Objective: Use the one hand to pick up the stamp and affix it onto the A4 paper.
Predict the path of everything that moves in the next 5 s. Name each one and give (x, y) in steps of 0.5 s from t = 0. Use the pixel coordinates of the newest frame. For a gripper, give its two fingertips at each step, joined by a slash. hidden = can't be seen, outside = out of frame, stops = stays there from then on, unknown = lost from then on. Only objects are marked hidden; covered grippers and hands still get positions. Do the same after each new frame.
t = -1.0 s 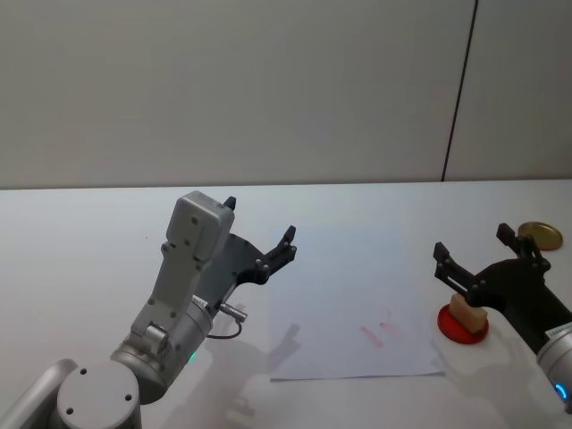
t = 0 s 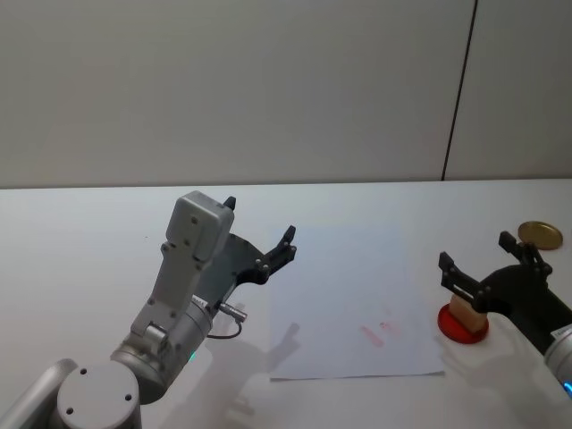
wooden stamp: (470, 312) (470, 312) (470, 312) (470, 311) (467, 305) (440, 284) (404, 269) (373, 277) (357, 286) (355, 294) (355, 296)
robot's right gripper: (438, 270)/(492, 250) (446, 300)/(494, 278) (448, 323)/(492, 299) (453, 322)/(478, 308) (459, 316)/(469, 310) (439, 291)/(450, 285) (395, 279)/(404, 272) (363, 286)/(372, 279) (347, 297)/(356, 290) (345, 306)/(354, 298) (346, 308)/(354, 301)

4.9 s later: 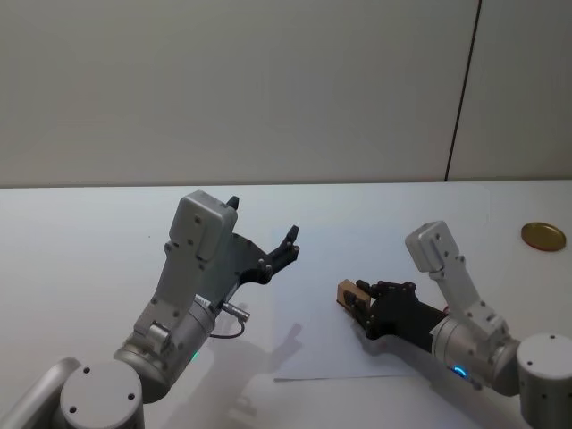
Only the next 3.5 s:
wooden stamp: (354, 298) (358, 288) (390, 258) (426, 268) (450, 286) (467, 300) (474, 307) (475, 307)
robot's right gripper: (346, 308)/(354, 301) (350, 297)/(359, 289) (382, 267)/(392, 260) (417, 278)/(427, 271) (442, 297)/(452, 290) (457, 309)/(468, 303) (451, 316)/(478, 299) (444, 295)/(489, 269)

